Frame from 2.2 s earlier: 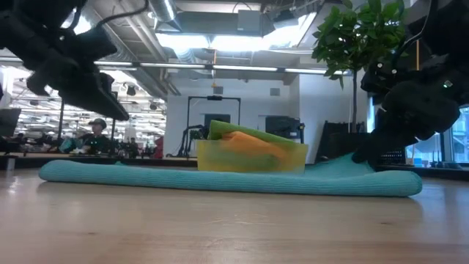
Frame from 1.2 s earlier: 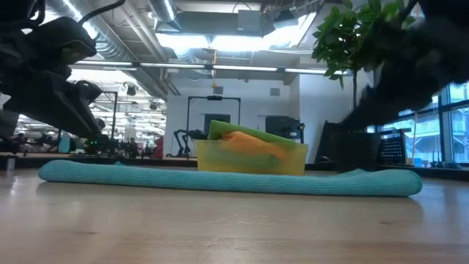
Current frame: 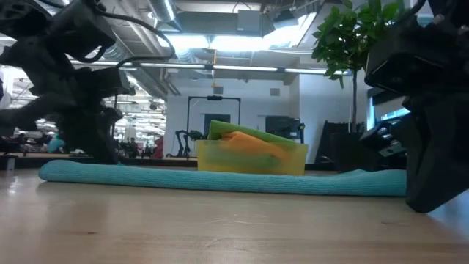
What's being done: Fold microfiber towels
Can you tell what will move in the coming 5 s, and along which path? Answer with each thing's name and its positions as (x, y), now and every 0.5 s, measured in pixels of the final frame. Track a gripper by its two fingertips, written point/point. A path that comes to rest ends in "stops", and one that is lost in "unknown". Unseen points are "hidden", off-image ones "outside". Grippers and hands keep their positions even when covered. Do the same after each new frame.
teal microfiber towel: (232, 179) (208, 180) (180, 180) (174, 180) (174, 180) (173, 180) (169, 179) (169, 179) (159, 186) (149, 194) (141, 199)
robot's left gripper: (116, 165)/(115, 165) (73, 181)/(73, 181) (43, 165)/(43, 165) (100, 147)/(100, 147) (72, 173)/(72, 173) (56, 171)/(56, 171) (65, 161)/(65, 161) (79, 152)/(79, 152) (52, 187)/(52, 187) (22, 195)/(22, 195) (74, 74)/(73, 74)
robot's right gripper: (425, 211)/(424, 211) (399, 194)/(398, 194) (368, 185)/(368, 185) (355, 176)/(355, 176) (357, 168)/(357, 168) (347, 164)/(347, 164) (342, 160)/(342, 160) (342, 166)/(342, 166) (334, 173)/(334, 173) (332, 168)/(332, 168) (323, 53)/(318, 57)

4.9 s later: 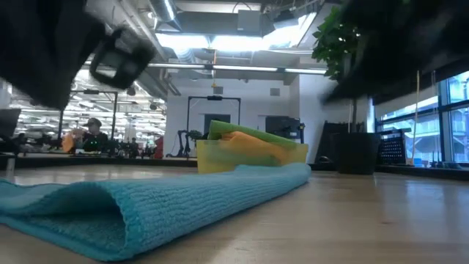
teal microfiber towel: (141, 199) (141, 199) (141, 199) (145, 193) (150, 187) (157, 179) (168, 167) (179, 155) (187, 148) (191, 152) (203, 158)
robot's left gripper: (54, 106)/(54, 106) (91, 86)/(90, 86) (101, 122)/(100, 122) (103, 117)/(102, 117) (102, 116)/(102, 116) (104, 115)/(83, 112) (135, 105)/(94, 103) (126, 117)/(76, 114) (105, 155)/(53, 160) (119, 167)/(93, 175) (128, 170)/(127, 170)
robot's right gripper: (324, 101)/(323, 102) (288, 54)/(252, 63) (229, 147)/(193, 120) (181, 235)/(154, 184) (178, 237)/(173, 228) (200, 119)/(200, 119) (240, 82)/(240, 83) (235, 86)/(235, 86) (234, 87)/(234, 87) (237, 91)/(237, 91) (248, 97)/(242, 105)

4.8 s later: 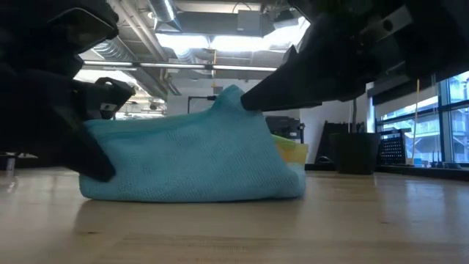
teal microfiber towel: (196, 155) (213, 161) (215, 151) (230, 129) (252, 122) (253, 154) (243, 165) (228, 169) (227, 169) (237, 171) (237, 173)
robot's left gripper: (115, 172)/(112, 173) (141, 160)/(141, 160) (138, 161)/(138, 161) (127, 132)/(126, 132) (141, 32)/(141, 32) (199, 120)/(199, 120) (201, 145)/(201, 145) (198, 159)/(198, 159) (201, 156)/(201, 158) (199, 125)/(201, 127) (187, 112)/(182, 113)
robot's right gripper: (242, 94)/(240, 99) (254, 108)/(248, 119) (246, 106)/(245, 112) (280, 73)/(280, 74) (354, 8)/(353, 9) (287, 94)/(287, 94) (279, 129)/(279, 129) (267, 136)/(267, 136) (270, 153)/(271, 152) (267, 145)/(270, 143) (262, 118)/(266, 112)

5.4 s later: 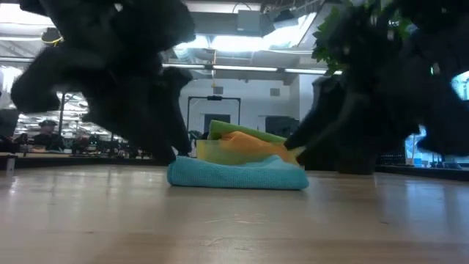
teal microfiber towel: (237, 174) (237, 174) (237, 174) (237, 174) (238, 174) (238, 173) (239, 174) (239, 165) (232, 148) (214, 144) (204, 147)
robot's left gripper: (187, 149)/(173, 157) (198, 149)/(181, 168) (189, 162)/(169, 182) (195, 161)/(177, 181) (191, 169)/(176, 186) (188, 173)/(178, 184) (183, 178)/(183, 179) (149, 181)/(149, 181) (163, 114)/(163, 114) (90, 66)/(90, 66) (146, 136)/(146, 136)
robot's right gripper: (299, 154)/(287, 141) (310, 183)/(296, 158) (310, 182)/(296, 157) (304, 179)/(291, 154) (302, 182)/(287, 158) (298, 178)/(289, 162) (297, 176)/(297, 175) (330, 165)/(330, 165) (300, 96)/(300, 96) (339, 50)/(339, 50) (282, 118)/(282, 118)

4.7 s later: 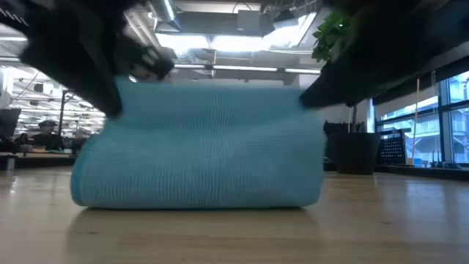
teal microfiber towel: (204, 147) (204, 147) (163, 121) (186, 158) (206, 169) (217, 169) stops
robot's left gripper: (111, 109)/(111, 109) (138, 126)/(138, 126) (17, 51)/(17, 51) (130, 143)/(130, 143) (172, 150)/(172, 150) (176, 171)/(175, 172) (185, 134)/(182, 138) (181, 128)/(167, 132) (200, 157)/(184, 179) (201, 165)/(191, 187) (200, 173)/(195, 185)
robot's right gripper: (309, 92)/(309, 92) (288, 114)/(288, 114) outside (270, 128)/(270, 128) (275, 157)/(275, 157) (273, 162)/(276, 162) (266, 145)/(272, 142) (264, 134)/(269, 131) (265, 136)/(270, 133) (266, 134)/(269, 130) (278, 156)/(268, 140)

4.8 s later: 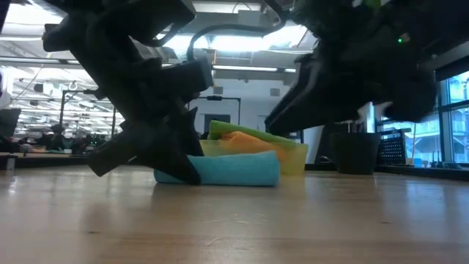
teal microfiber towel: (217, 169) (218, 169) (218, 169) (220, 160) (232, 119) (248, 78) (251, 99) (250, 116) (247, 116) stops
robot's left gripper: (200, 171)/(193, 186) (201, 174)/(196, 185) (202, 175)/(197, 186) (201, 179)/(198, 183) (221, 86)/(221, 86) (235, 60)/(235, 60) (241, 86)/(241, 86) (239, 110)/(239, 110) (238, 100)/(238, 100) (235, 110)/(235, 110) (239, 114)/(239, 114)
robot's right gripper: (271, 126)/(268, 121) (270, 186)/(261, 153) (265, 189)/(260, 163) (262, 183)/(262, 181) (265, 99)/(265, 98) (271, 68)/(271, 67) (274, 87)/(274, 87) (272, 112)/(272, 111) (270, 101)/(270, 101) (268, 116)/(268, 115) (268, 117)/(268, 116)

